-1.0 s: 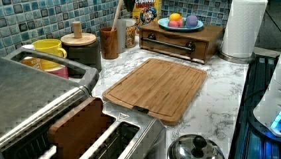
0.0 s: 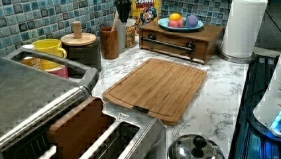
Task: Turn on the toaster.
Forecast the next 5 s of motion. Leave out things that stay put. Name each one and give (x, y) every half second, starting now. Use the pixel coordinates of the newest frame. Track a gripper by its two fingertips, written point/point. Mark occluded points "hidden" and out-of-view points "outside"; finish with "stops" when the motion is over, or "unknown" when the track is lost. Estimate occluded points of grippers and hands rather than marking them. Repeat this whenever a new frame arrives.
brown toy bread slice: (78, 131) (78, 131) (78, 131) (78, 131) (78, 131) (78, 131) (78, 131) (78, 131) (79, 133) (81, 136) (84, 145)
black robot gripper: (125, 23)/(122, 22) (130, 53)/(131, 52) (139, 73)/(141, 71) (149, 78)/(150, 76) (152, 79)/(153, 77) (152, 85)/(153, 82) (143, 89)/(144, 86) (142, 108)/(144, 106) (141, 114)/(143, 111) (139, 115)/(141, 113) (138, 122)/(139, 120)

